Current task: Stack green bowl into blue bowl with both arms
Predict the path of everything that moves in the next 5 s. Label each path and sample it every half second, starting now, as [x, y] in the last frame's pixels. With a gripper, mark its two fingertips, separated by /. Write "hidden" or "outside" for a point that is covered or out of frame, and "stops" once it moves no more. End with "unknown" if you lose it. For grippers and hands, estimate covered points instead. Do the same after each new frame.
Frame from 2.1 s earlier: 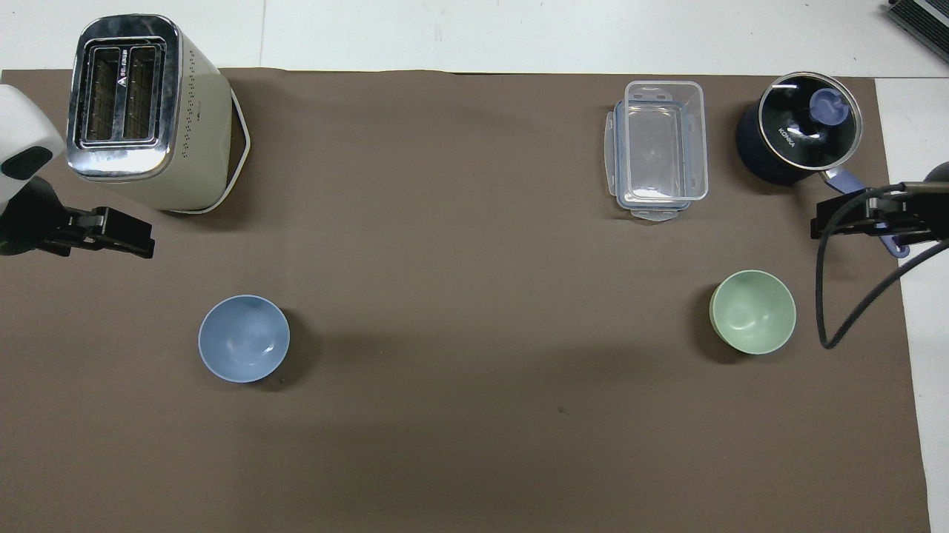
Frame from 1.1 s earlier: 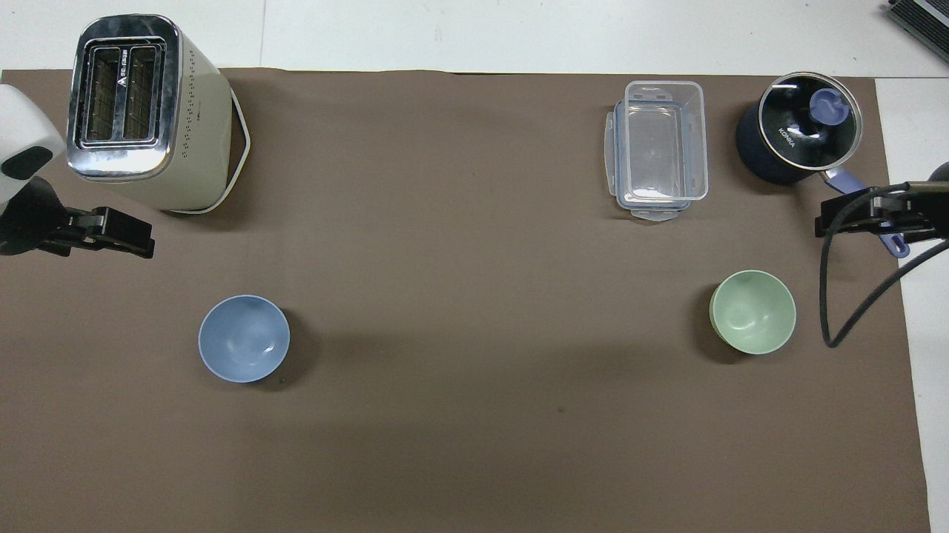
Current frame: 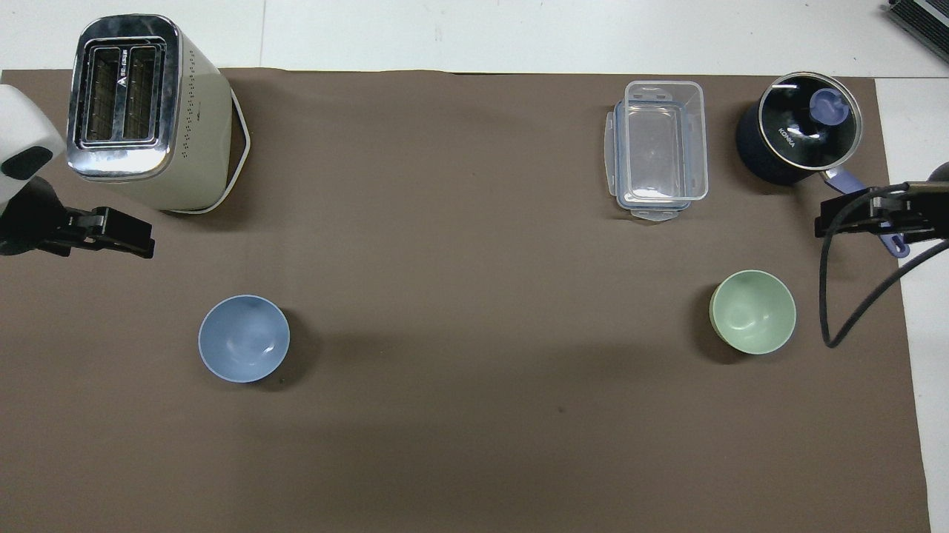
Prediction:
blue bowl: [243, 338] [243, 338] [243, 338] [243, 338] [243, 338] [243, 338] [247, 339] [259, 338] [264, 318] [301, 304] [394, 341]
robot's left gripper: [143, 247]/[65, 246] [143, 247]/[65, 246] [142, 250]/[64, 249] [112, 265]/[29, 265] [167, 294]/[98, 294] [225, 324]/[166, 322] [252, 343]/[203, 340] [240, 337]/[230, 337] [223, 312]/[218, 311] [267, 302]/[262, 302] [365, 332]/[360, 332]
robot's right gripper: [906, 233]/[822, 227] [906, 233]/[822, 227] [906, 233]/[822, 227] [906, 233]/[822, 227] [906, 233]/[822, 227] [906, 233]/[822, 228] [906, 233]/[822, 228] [908, 233]/[824, 228] [935, 240]/[850, 231] outside/[879, 233] outside/[869, 235]

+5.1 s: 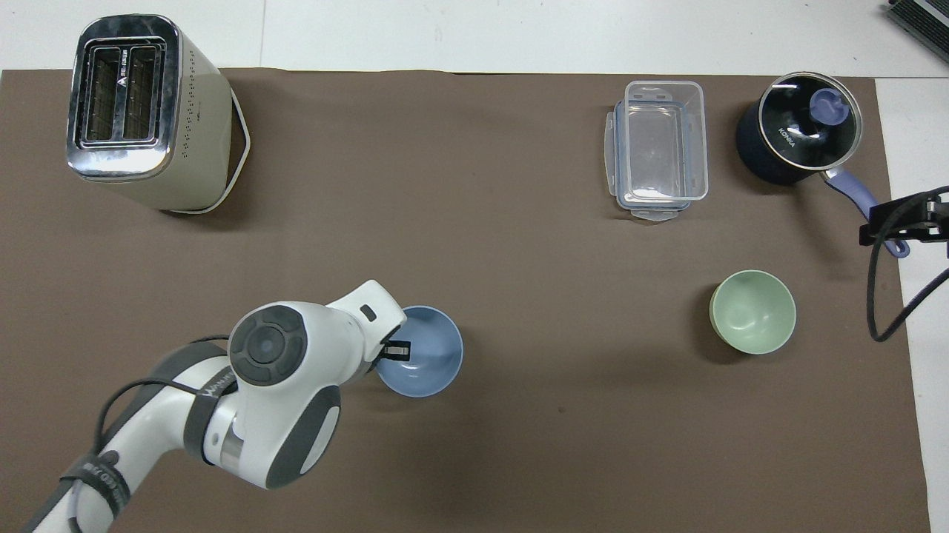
blue bowl: [418, 351] [453, 360] [445, 357] stops
green bowl: [752, 311] [752, 311] [752, 311] [752, 311] [752, 311] [752, 311] [752, 311] [754, 312] [763, 320] [734, 310] [658, 301]
robot's left gripper: [384, 345]/[379, 345] [426, 357]/[413, 356] [381, 292]/[327, 302] [286, 249]/[230, 258] [168, 236]/[98, 236] [128, 242]/[48, 236] [121, 243]/[41, 238] stops
robot's right gripper: outside/[868, 236] [947, 251]/[863, 239] [944, 250]/[861, 239] [941, 243]/[859, 232] [926, 248]/[846, 237] [861, 277]/[799, 272] [846, 306]/[790, 305] [831, 320]/[780, 321] [804, 322]/[788, 322] [768, 305]/[765, 306] [705, 285]/[702, 285]

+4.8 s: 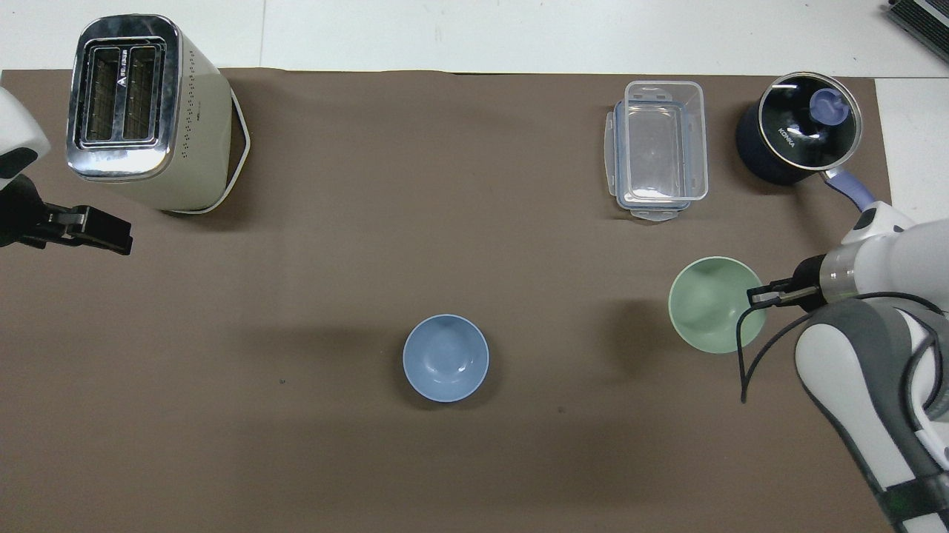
green bowl: [716, 303] [590, 299] [496, 354] [454, 355] [442, 364] stops
robot's right gripper: [754, 296]/[751, 297] [635, 296]/[632, 296] [542, 349]/[538, 349] [498, 352]/[494, 352] [487, 361]/[483, 362] [481, 351]/[478, 351] [484, 356]/[480, 356] [484, 357]/[481, 357] [505, 352]/[464, 353] [592, 302]/[533, 295] [733, 250]/[669, 238]

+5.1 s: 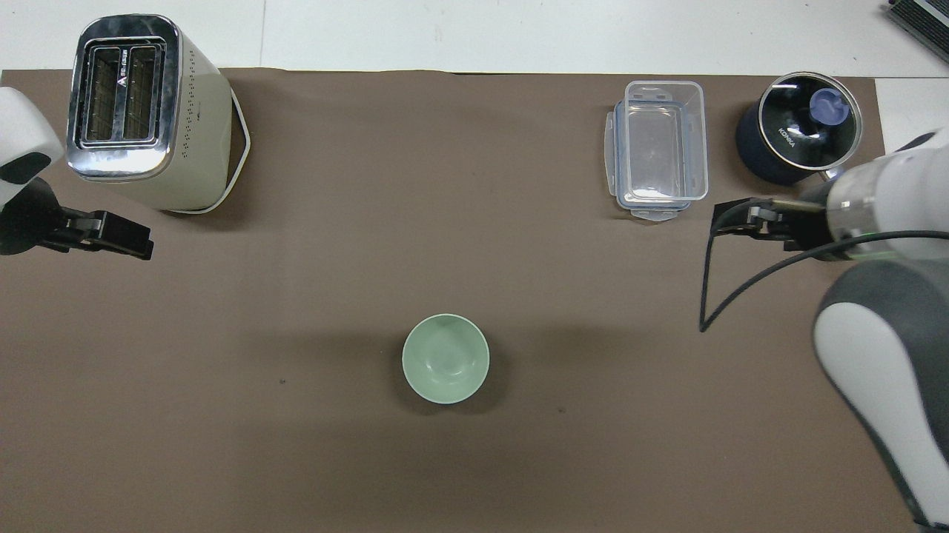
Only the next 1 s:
robot's right gripper: [782, 242]/[714, 228] [900, 242]/[815, 226] [895, 237]/[810, 222]

